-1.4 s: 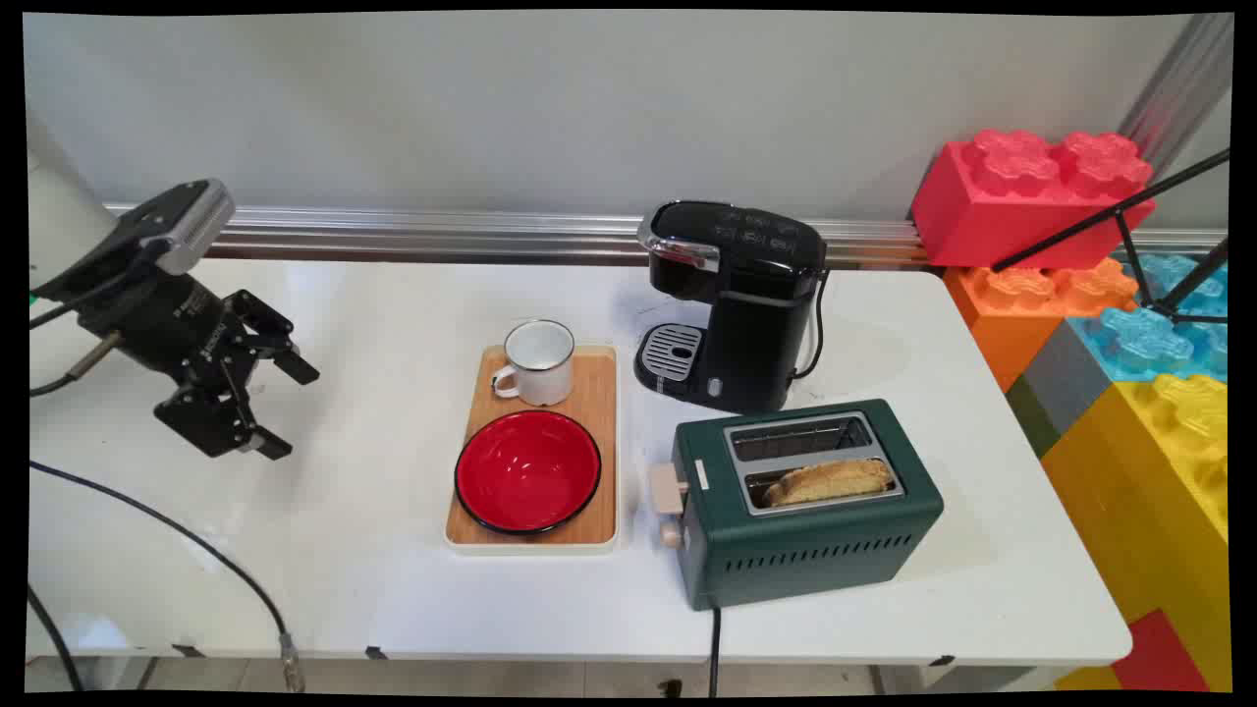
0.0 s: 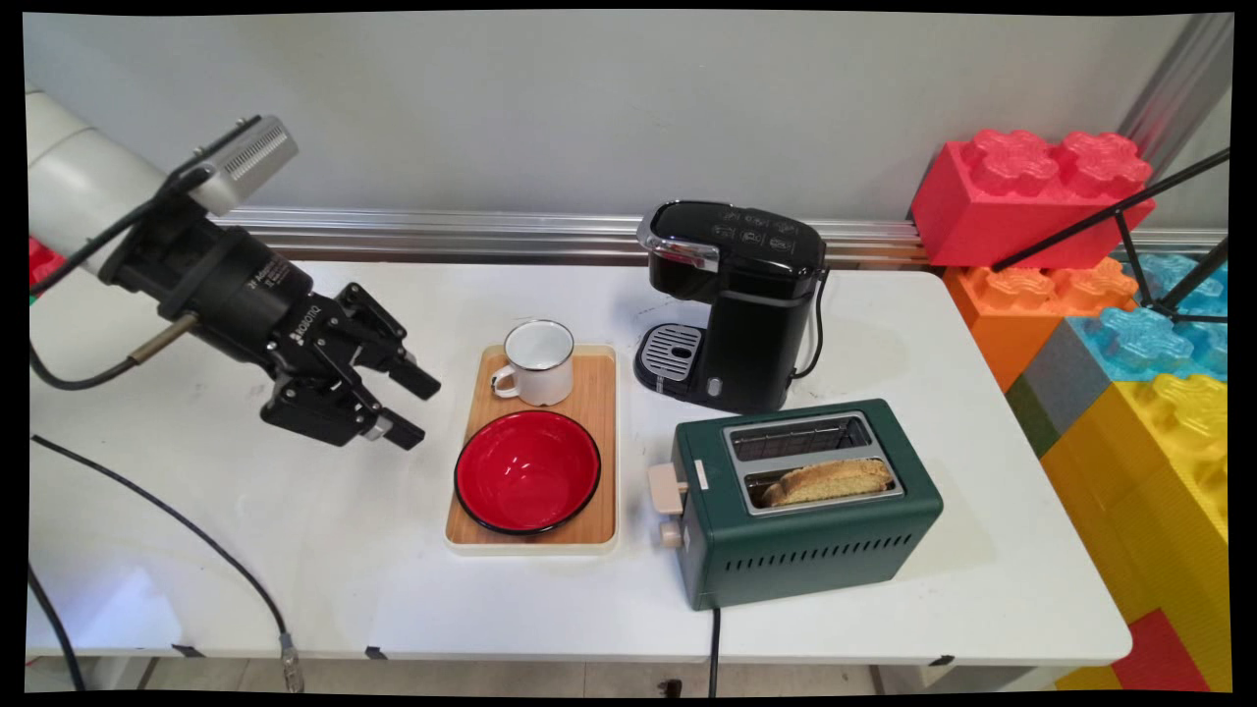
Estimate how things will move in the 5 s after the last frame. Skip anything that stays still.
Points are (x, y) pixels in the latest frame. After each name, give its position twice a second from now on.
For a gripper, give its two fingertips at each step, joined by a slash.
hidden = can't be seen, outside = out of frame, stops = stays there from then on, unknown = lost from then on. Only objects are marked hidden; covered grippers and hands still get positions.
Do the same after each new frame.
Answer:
black robot gripper: (418, 438)/(436, 387) (439, 423)/(445, 411) (519, 422)/(525, 412) (590, 436)/(596, 426) (630, 451)/(635, 440) (643, 463)/(648, 452) (656, 476)/(660, 464) (659, 484)/(662, 472) (659, 491)/(663, 479) (660, 498)/(664, 487) (660, 503)/(664, 492)

